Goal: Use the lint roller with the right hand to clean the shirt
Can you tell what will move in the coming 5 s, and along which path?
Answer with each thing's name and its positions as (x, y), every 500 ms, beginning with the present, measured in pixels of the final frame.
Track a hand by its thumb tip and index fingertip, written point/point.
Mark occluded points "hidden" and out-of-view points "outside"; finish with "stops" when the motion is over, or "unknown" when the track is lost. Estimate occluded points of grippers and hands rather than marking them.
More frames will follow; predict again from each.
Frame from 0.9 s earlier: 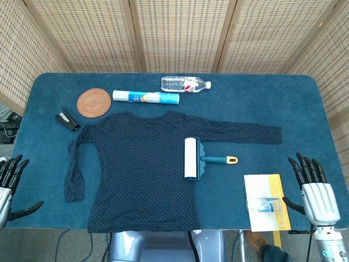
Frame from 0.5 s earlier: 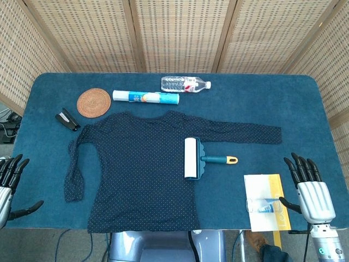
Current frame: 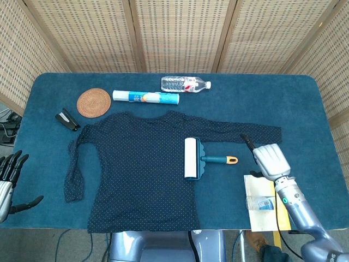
teal lint roller with white roll: (205, 159) (205, 159) (205, 159) (205, 159) (202, 151) (205, 132) (203, 130) (187, 148) (168, 172) (170, 170) (207, 132)
left robot hand: (43, 196)/(28, 154) (45, 193)/(31, 152) (45, 192)/(31, 151) (45, 192)/(31, 151) (45, 191)/(31, 150) (45, 188)/(31, 148) (45, 187)/(32, 147) (46, 188)/(33, 148) (46, 188)/(33, 149) (47, 189)/(34, 149) (49, 189)/(38, 150)
right robot hand: (250, 172)/(241, 134) (228, 169)/(219, 144) (222, 168)/(216, 147) (219, 167)/(213, 149) (217, 157)/(210, 144) (217, 132)/(209, 124) (214, 127)/(203, 121) (197, 143)/(187, 139) (178, 165)/(168, 162) (180, 163)/(170, 160) (218, 126)/(209, 123)

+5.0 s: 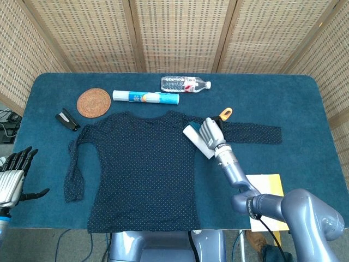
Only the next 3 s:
teal lint roller with white roll: (207, 132) (196, 144) (179, 169) (168, 187) (169, 181) (180, 152) (185, 140)
right robot hand: (218, 126)/(209, 123) (207, 138)/(198, 135) (189, 162)/(180, 159) (177, 179)/(168, 175) (179, 173)/(169, 170) (189, 145)/(179, 142) (193, 133)/(183, 129)

